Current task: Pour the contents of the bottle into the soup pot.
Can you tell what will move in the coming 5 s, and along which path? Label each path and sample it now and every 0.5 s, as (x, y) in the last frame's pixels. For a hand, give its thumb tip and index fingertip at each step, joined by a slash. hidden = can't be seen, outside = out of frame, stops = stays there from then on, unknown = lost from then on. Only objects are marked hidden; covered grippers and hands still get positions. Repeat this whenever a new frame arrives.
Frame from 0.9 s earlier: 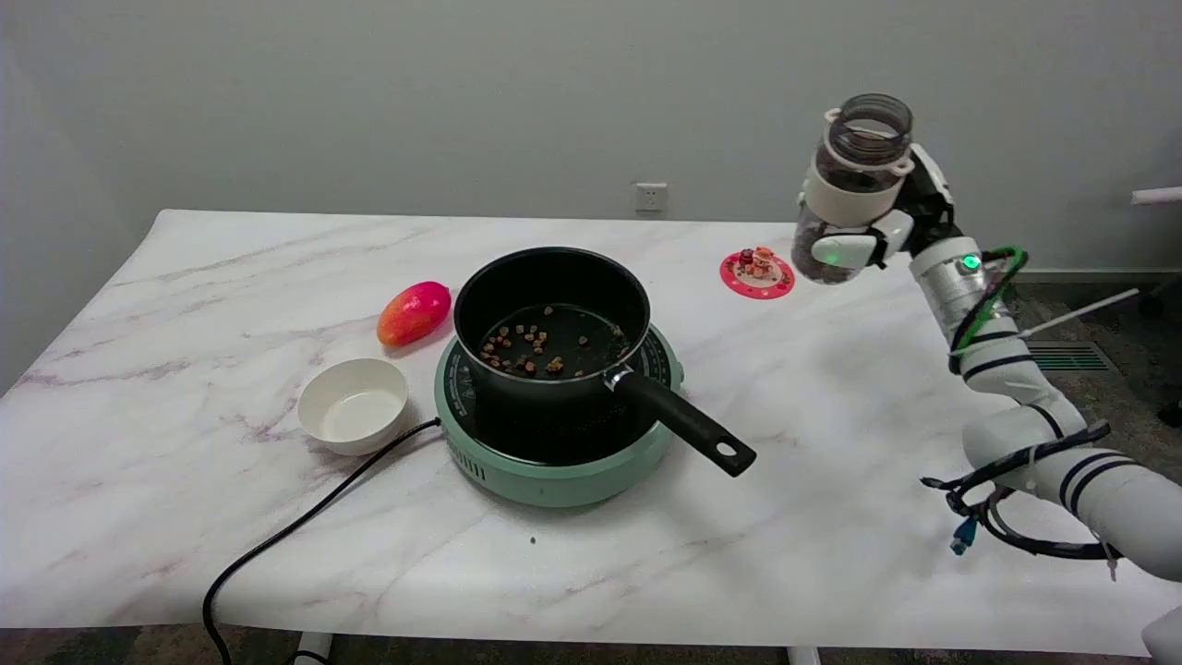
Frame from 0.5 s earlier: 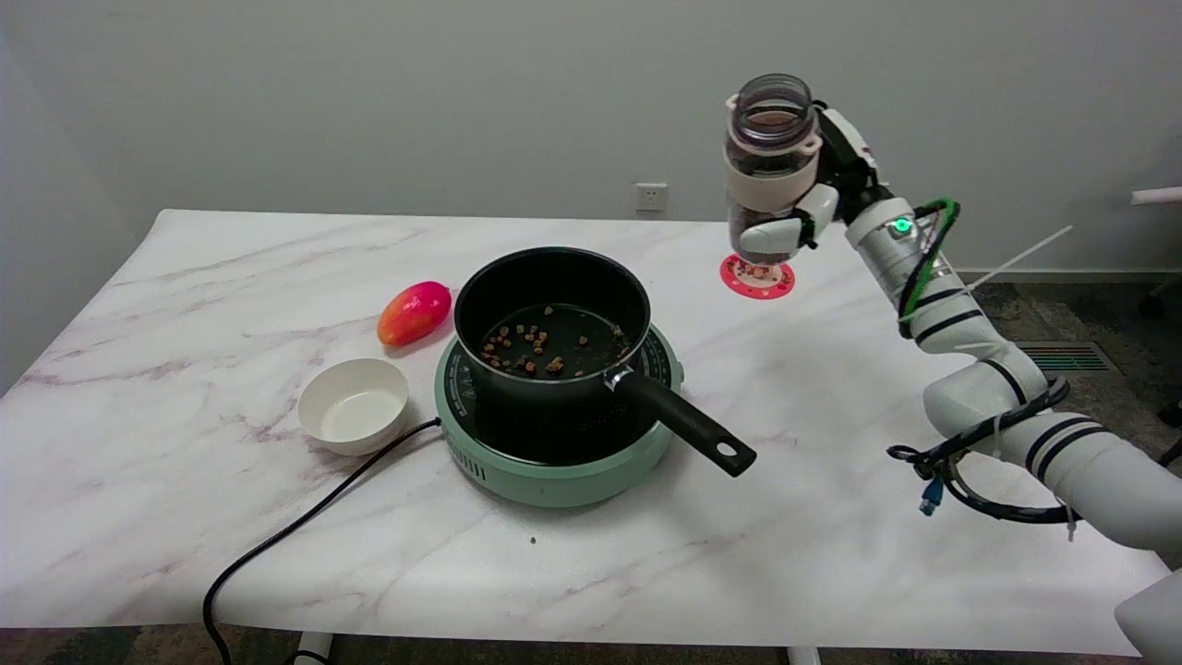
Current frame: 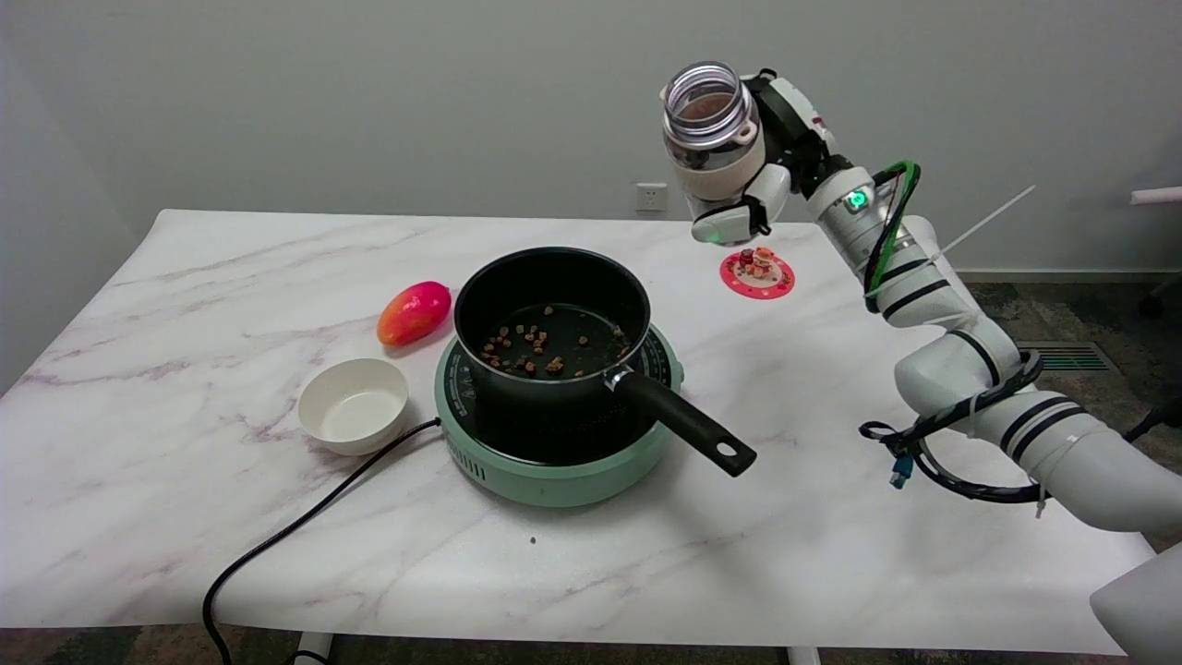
clear bottle with pink sleeve: (717, 155) (687, 149) (641, 168) (600, 220) (589, 240) (604, 223) (619, 207) (628, 187) (642, 165) (650, 157) (654, 150)
five-fingered robot hand: (696, 231)/(678, 163) (673, 234)/(655, 158) (645, 260)/(617, 163) (621, 305)/(578, 203) (619, 318)/(569, 218) (631, 298)/(582, 203) (644, 277)/(596, 188) (654, 251)/(601, 170) (667, 229)/(609, 154) (676, 220)/(615, 148) (680, 209)/(615, 142)

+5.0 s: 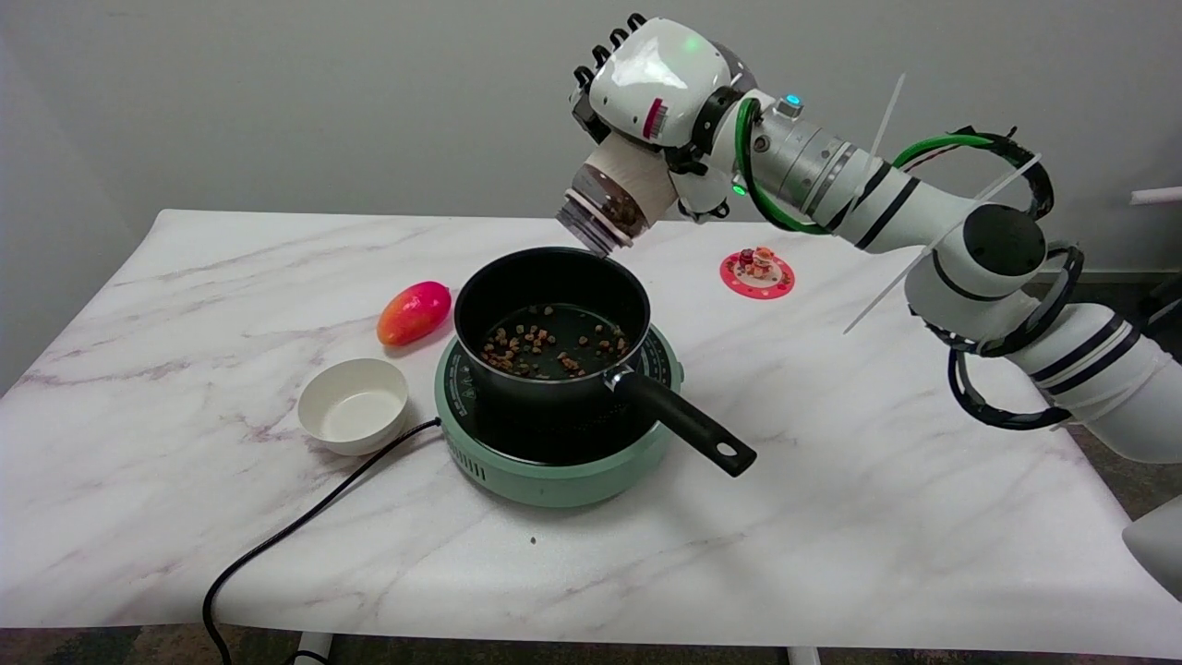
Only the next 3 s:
clear bottle with pink sleeve: (654, 150) (645, 140) (630, 137) stops
five-fingered robot hand: (680, 209)/(615, 142) (670, 201)/(604, 135) (658, 200)/(585, 137) (653, 203)/(575, 146) (657, 200)/(581, 147) (656, 186)/(582, 136) (653, 189)/(577, 145)

